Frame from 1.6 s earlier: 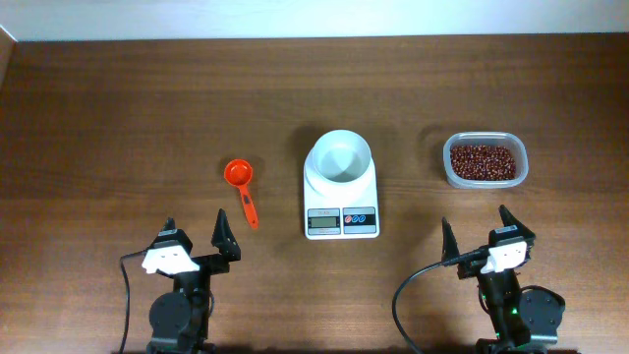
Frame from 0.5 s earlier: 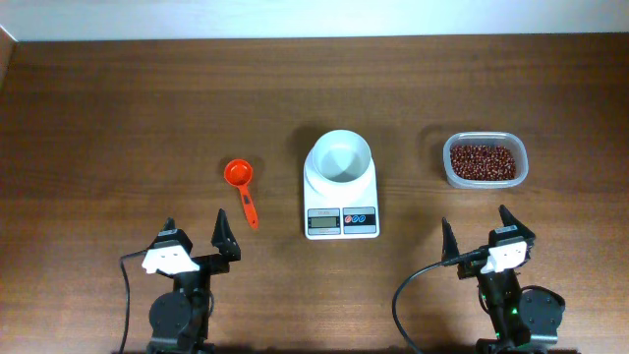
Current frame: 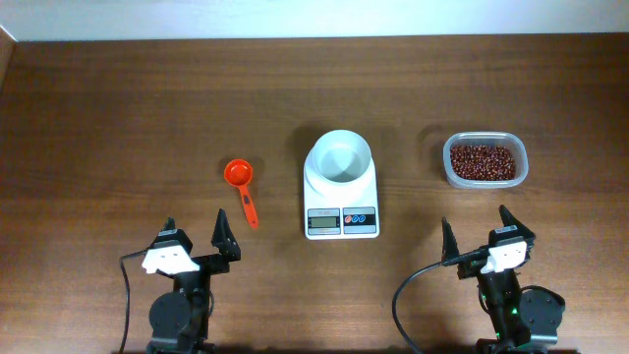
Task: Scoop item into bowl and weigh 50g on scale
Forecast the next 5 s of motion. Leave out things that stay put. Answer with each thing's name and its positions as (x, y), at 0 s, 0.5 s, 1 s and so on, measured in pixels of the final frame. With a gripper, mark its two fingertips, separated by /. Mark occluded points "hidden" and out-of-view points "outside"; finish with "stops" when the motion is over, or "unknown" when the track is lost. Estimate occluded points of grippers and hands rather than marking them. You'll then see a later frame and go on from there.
robot's left gripper: (173, 220)/(221, 211) (173, 220)/(221, 211) (173, 220)/(221, 211) (173, 220)/(221, 211) (173, 220)/(221, 211) (173, 220)/(221, 211) (173, 220)/(221, 211) (173, 220)/(221, 211) (169, 215)/(218, 207) (137, 209)/(200, 204) (177, 161)/(231, 153)

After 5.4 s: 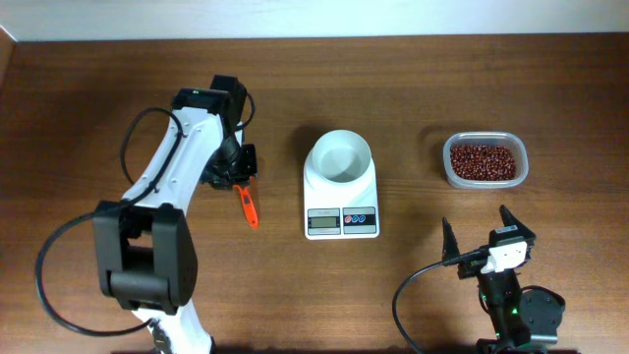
orange measuring scoop: (242, 187) (242, 187) (242, 187) (242, 187) (242, 187) (242, 187) (243, 188) (243, 188) (243, 186) (243, 183) (244, 167)
robot's left gripper: (234, 188)/(244, 187) (233, 199)/(256, 196) (233, 172)/(253, 169) (238, 192)/(259, 189) (236, 198)/(255, 194) (236, 192)/(252, 188) (237, 193)/(250, 190) (236, 194)/(251, 190) (236, 194)/(248, 190) (240, 191)/(248, 189) (246, 176)/(253, 174)

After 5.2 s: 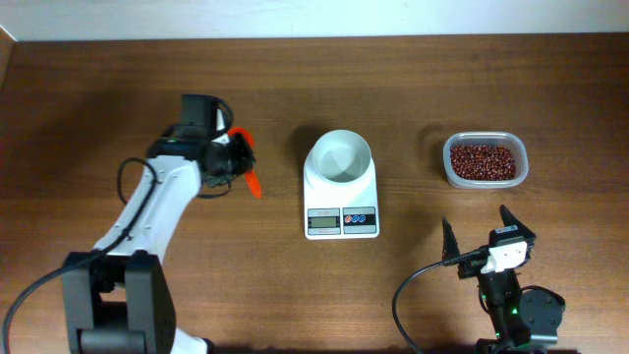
orange measuring scoop: (245, 157) (258, 153) (272, 149) (278, 148) (284, 148) (292, 148) (299, 148) (304, 147) (305, 147) stops
robot's left gripper: (246, 164)/(252, 161) (267, 161)/(270, 155) (277, 158)/(279, 152) (284, 156)/(285, 150) (298, 162)/(299, 155) (316, 162)/(317, 154) stops
robot's right gripper: (447, 219)/(499, 207) (447, 219)/(499, 208) (446, 216)/(500, 200) (446, 155)/(495, 136) (373, 157)/(394, 154) (327, 160)/(366, 158) (307, 163)/(336, 162) (306, 162)/(324, 162) (307, 162)/(320, 163) (308, 162)/(316, 163) (309, 161)/(310, 161)

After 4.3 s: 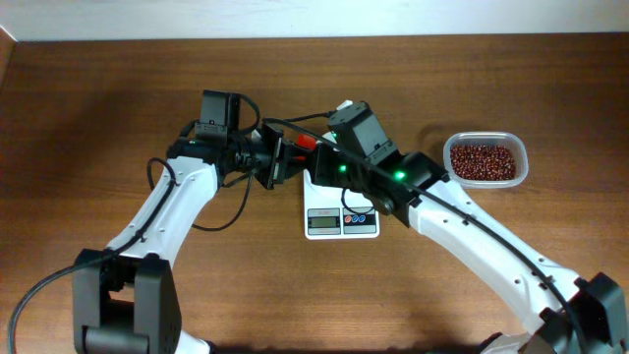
orange measuring scoop: (306, 147) (308, 147) (311, 148) (358, 145) (472, 136) (506, 152) (492, 158) stops
robot's left gripper: (315, 162)/(317, 154) (315, 161)/(316, 154) (311, 179)/(320, 136) (306, 155)/(324, 129) (289, 109)/(292, 109) (298, 111)/(303, 111) (303, 124)/(306, 124) (303, 124)/(306, 124) (306, 125)/(307, 125) (320, 140)/(320, 140) (348, 192)/(348, 192)
robot's right gripper: (307, 162)/(319, 164) (308, 161)/(312, 162) (309, 159)/(310, 159) (353, 144)/(353, 144) (478, 137)/(478, 137) (512, 154)/(512, 154) (494, 156)/(494, 156) (485, 155)/(498, 156) (479, 154)/(507, 155) (498, 132)/(533, 136) (494, 131)/(542, 137)

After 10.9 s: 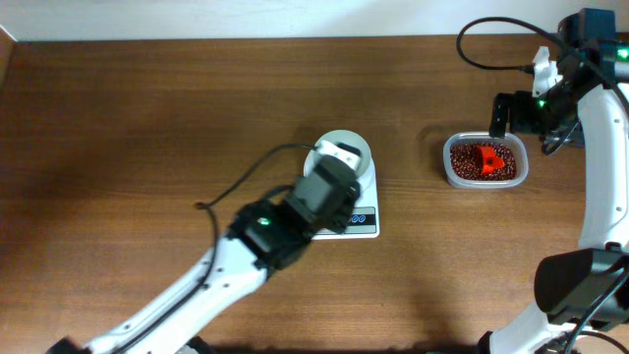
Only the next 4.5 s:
robot's left gripper: (334, 185)/(334, 185) (266, 157)/(266, 157) (305, 197)/(305, 197) (349, 220)/(349, 220) stops

